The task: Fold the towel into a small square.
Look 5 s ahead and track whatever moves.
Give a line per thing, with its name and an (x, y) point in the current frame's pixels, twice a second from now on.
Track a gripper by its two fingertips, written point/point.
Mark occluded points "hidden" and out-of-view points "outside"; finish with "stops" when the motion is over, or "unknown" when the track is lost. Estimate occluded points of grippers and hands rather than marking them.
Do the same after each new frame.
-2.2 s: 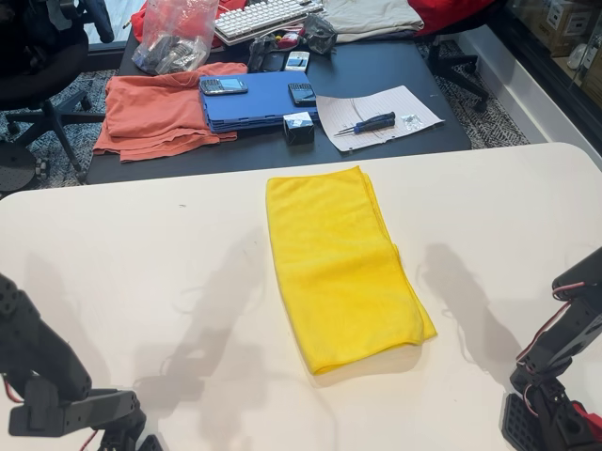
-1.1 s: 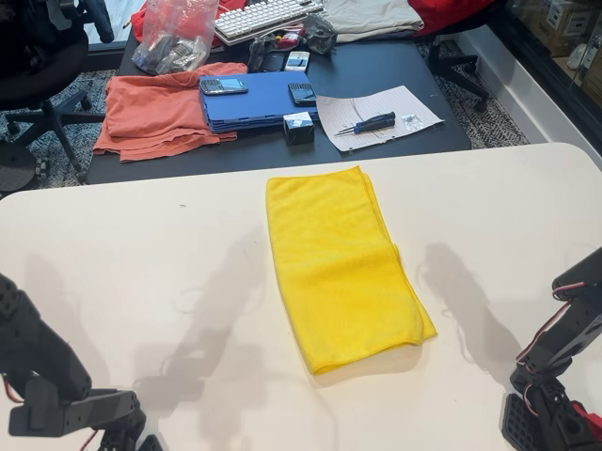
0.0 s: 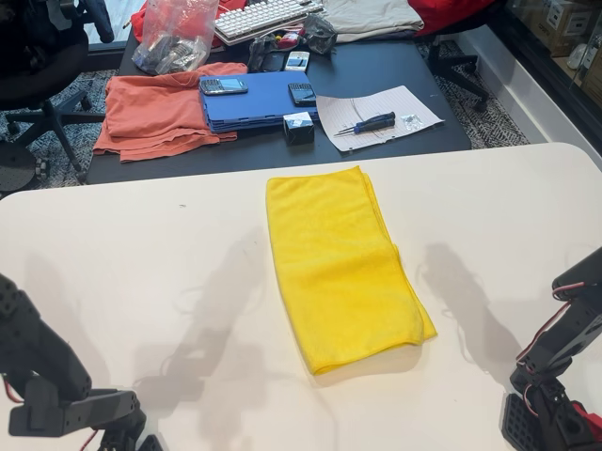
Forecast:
left gripper: outside outside outside outside outside outside outside outside outside (267, 365)/(292, 361) (285, 363)/(301, 360)
right gripper: outside outside outside outside outside outside outside outside outside (485, 159)/(484, 165) (513, 153)/(512, 159)

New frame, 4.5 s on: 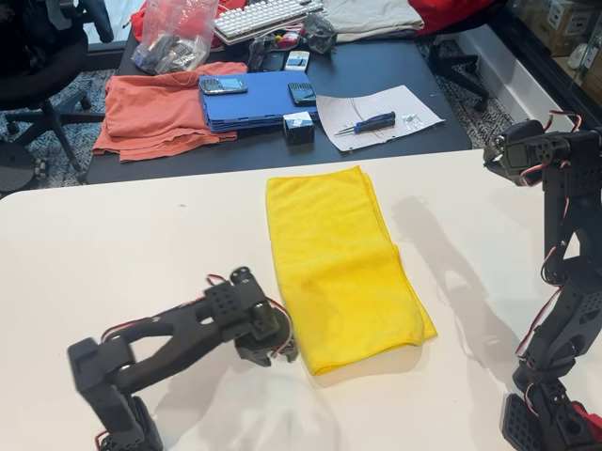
yellow towel: (340, 271) (340, 271) (340, 272) (332, 330) (328, 362) (329, 358) (325, 339) (320, 327) (318, 321) stops
left gripper: (267, 365)/(292, 361) (285, 363)/(301, 360) (302, 360)/(310, 358) (319, 415)/(323, 413) outside (322, 380)/(326, 377) (299, 331)/(304, 328) (274, 288)/(279, 285) (279, 239)/(266, 260) (252, 143)/(230, 206) (171, 86)/(176, 159)
right gripper: (485, 159)/(484, 165) (513, 153)/(512, 159) (540, 148)/(539, 153) (551, 144)/(550, 148) (553, 144)/(552, 149) (548, 145)/(547, 151) (548, 146)/(547, 151) (549, 146)/(548, 152) (549, 146)/(548, 152) (500, 176)/(502, 184) (404, 245)/(412, 248)

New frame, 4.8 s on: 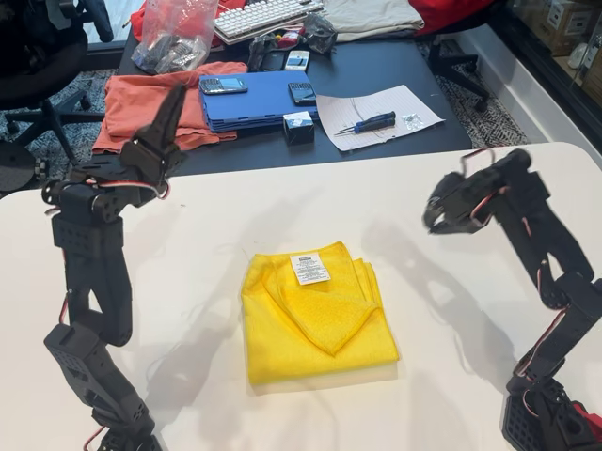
left gripper: (181, 85)/(185, 156) (156, 88)/(162, 163) (131, 91)/(139, 169) (129, 90)/(139, 169) (124, 91)/(135, 169) (118, 92)/(132, 167) (117, 92)/(131, 166) (116, 91)/(131, 166) (115, 91)/(129, 166) (117, 91)/(131, 166) (123, 90)/(134, 169)
right gripper: (424, 223)/(430, 232) (373, 280)/(384, 272) (323, 336)/(339, 313) (316, 348)/(334, 327) (315, 352)/(332, 334) (321, 345)/(332, 334) (318, 349)/(331, 338) (324, 350)/(333, 343) (330, 339)/(335, 337) (337, 292)/(342, 289) (316, 321)/(335, 304)

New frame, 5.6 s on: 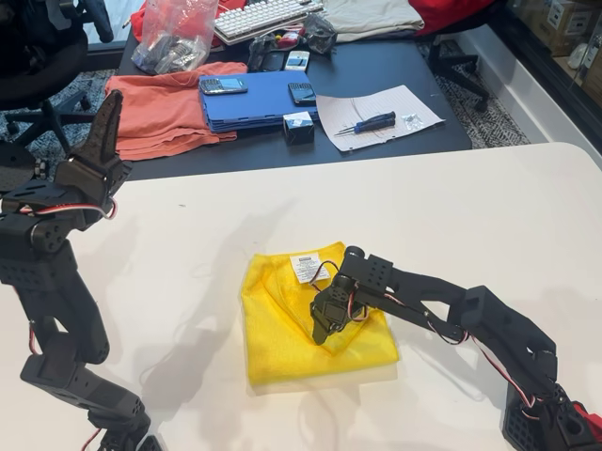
left gripper: (118, 90)/(132, 166) (118, 90)/(132, 166) (119, 91)/(132, 167) (120, 91)/(132, 167) (119, 90)/(132, 167) (119, 90)/(132, 168) (132, 90)/(142, 167) (163, 88)/(177, 157) (157, 96)/(186, 160) (134, 95)/(196, 146) (98, 89)/(188, 122)
right gripper: (318, 344)/(333, 331) (322, 353)/(332, 342) (326, 353)/(333, 347) (332, 314)/(337, 313) (339, 253)/(344, 255) (333, 230)/(360, 232) (346, 204)/(384, 217) (382, 139)/(409, 175) (407, 139)/(421, 162) (419, 155)/(419, 162) (417, 156)/(418, 163)

